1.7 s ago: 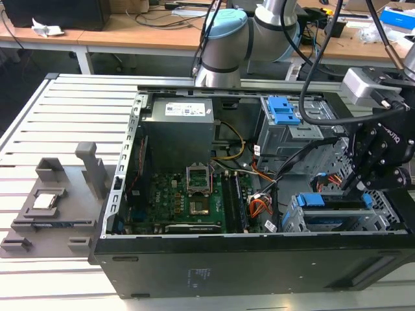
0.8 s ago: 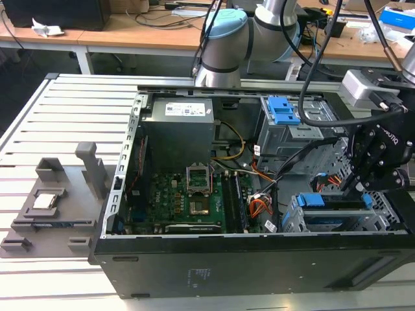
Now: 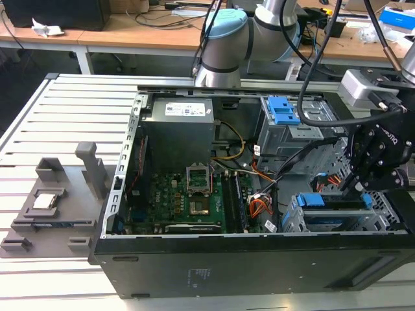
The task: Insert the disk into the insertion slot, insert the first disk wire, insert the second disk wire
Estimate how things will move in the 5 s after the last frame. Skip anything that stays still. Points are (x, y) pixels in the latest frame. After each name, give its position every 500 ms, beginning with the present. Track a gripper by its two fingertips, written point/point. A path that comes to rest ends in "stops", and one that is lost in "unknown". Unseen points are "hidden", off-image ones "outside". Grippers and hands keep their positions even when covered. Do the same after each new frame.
gripper: (351, 189)/(352, 193) (350, 189)/(351, 192) (349, 188)/(351, 192) (349, 189)/(351, 192) (349, 189)/(351, 193) (349, 189)/(351, 193) (349, 189)/(351, 192) (349, 190)/(350, 194) (347, 192)/(349, 195) (346, 190)/(350, 197) (354, 180)/(358, 187)

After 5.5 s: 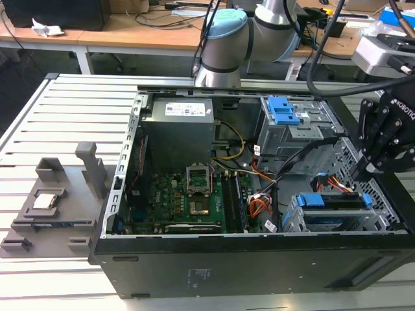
gripper: (361, 175)/(361, 176) (362, 174)/(362, 175) (362, 174)/(362, 174) (362, 174)/(362, 174) (362, 174)/(362, 175) (359, 169)/(365, 180) (358, 167)/(366, 181) (348, 170)/(356, 184) (336, 168)/(343, 182) (327, 167)/(334, 180) (319, 168)/(325, 181)

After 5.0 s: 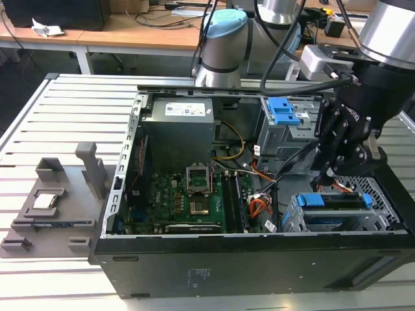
black and blue SATA data connector: (322, 179) hidden hidden hidden hidden hidden hidden hidden hidden (324, 185) (325, 191)
gripper: (319, 168)/(325, 181) (317, 171)/(324, 184) (318, 177)/(325, 189) (319, 180)/(326, 192) (321, 181)/(328, 193) (324, 181)/(332, 193) (325, 182)/(333, 194) (325, 182)/(333, 194) (328, 187)/(330, 189) (329, 188)/(330, 191) (331, 194)/(332, 196)

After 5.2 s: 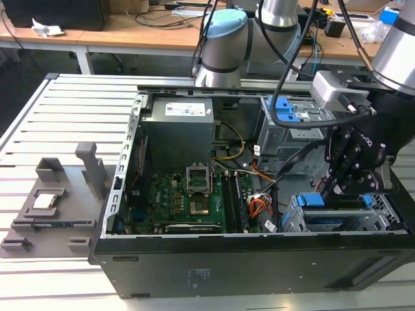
gripper: (331, 194)/(332, 196) (333, 191)/(334, 193) (335, 191)/(337, 193) (336, 189)/(338, 192) (337, 189)/(338, 192) (337, 190)/(338, 192) (337, 189)/(338, 192) (336, 187)/(337, 190) (336, 188)/(337, 190) (336, 189)/(337, 191) (337, 191)/(338, 194)

